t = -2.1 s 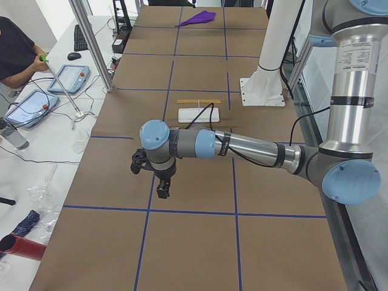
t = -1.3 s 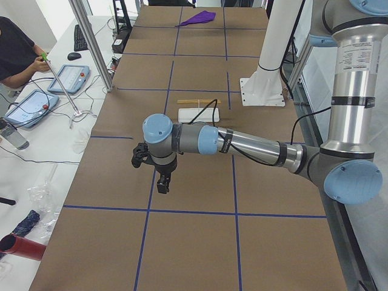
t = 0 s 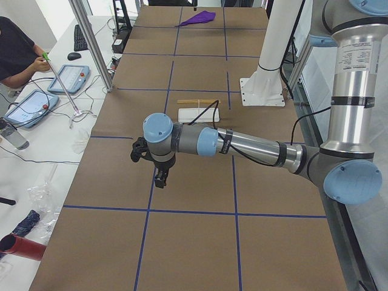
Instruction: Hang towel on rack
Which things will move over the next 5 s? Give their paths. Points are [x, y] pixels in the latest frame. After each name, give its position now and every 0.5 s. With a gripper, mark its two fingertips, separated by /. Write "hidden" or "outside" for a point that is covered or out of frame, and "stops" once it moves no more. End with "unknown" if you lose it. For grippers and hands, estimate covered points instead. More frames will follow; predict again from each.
purple towel: [199, 18] [199, 18] [199, 18] [199, 18] [199, 18] [199, 18] [199, 20] [196, 22] [190, 30] [190, 43] [189, 56]
robot's left gripper: [163, 184]/[171, 164] [160, 180]/[169, 160] [160, 179]/[169, 160] [160, 179]/[169, 159] [161, 178]/[169, 159] [161, 178]/[170, 159] [160, 177]/[169, 157] [158, 166]/[164, 146] [155, 140]/[158, 121] [160, 106]/[159, 89] [175, 86]/[169, 72]
robot's right gripper: [195, 12]/[193, 7] [202, 16]/[199, 11] [206, 21]/[203, 16] [209, 22]/[207, 18] [210, 22]/[208, 19] [209, 21]/[209, 21] [206, 19]/[206, 19] [199, 11]/[199, 11] [189, 13]/[189, 13] [184, 25]/[184, 25] [188, 42]/[188, 42]

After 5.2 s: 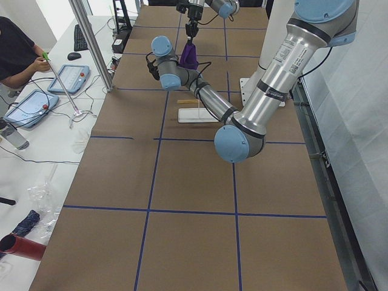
purple towel: [189, 61] [189, 64] [189, 67] [189, 68] [189, 70] [189, 72] [191, 75] [193, 78] [198, 87] hidden hidden
robot's left gripper: [179, 80]/[171, 66] [185, 66]/[177, 54] [188, 62]/[180, 51] [188, 61]/[181, 52] [186, 57]/[186, 56] [186, 56]/[186, 56] [187, 54]/[187, 54] [193, 53]/[193, 53] [194, 80]/[194, 80] [193, 99]/[193, 99] [191, 109]/[191, 108]
robot's right gripper: [188, 46]/[189, 46] [188, 48]/[188, 48] [188, 47]/[188, 48] [189, 47]/[189, 47] [189, 47]/[189, 47] [189, 47]/[189, 47] [191, 38]/[196, 40] [191, 35]/[196, 36] stops

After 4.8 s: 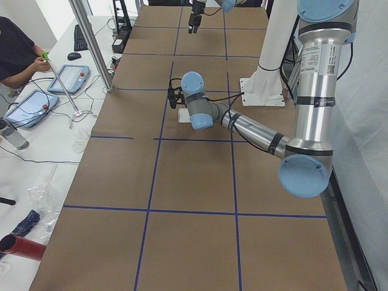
robot's left gripper: [192, 104]/[192, 104] [190, 112]/[190, 112] [190, 126]/[188, 112] [178, 145]/[180, 128] [162, 185]/[171, 167] [155, 211]/[164, 191] [164, 203]/[169, 181] [165, 200]/[170, 178] [165, 197]/[170, 176] stops
robot's right gripper: [189, 35]/[194, 34] [190, 34]/[194, 34] [189, 34]/[193, 34] [187, 27]/[190, 25] [187, 13]/[186, 9] [193, 9]/[191, 4] stops

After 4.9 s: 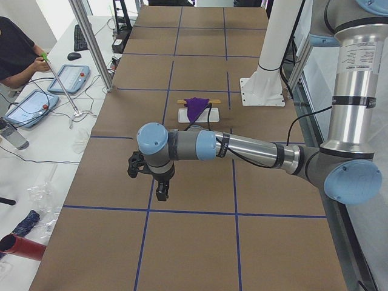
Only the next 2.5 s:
robot's left gripper: [166, 196]/[170, 175] [163, 196]/[168, 175] [158, 201]/[164, 179] [153, 206]/[159, 184] [155, 206]/[161, 184] [154, 203]/[160, 181]

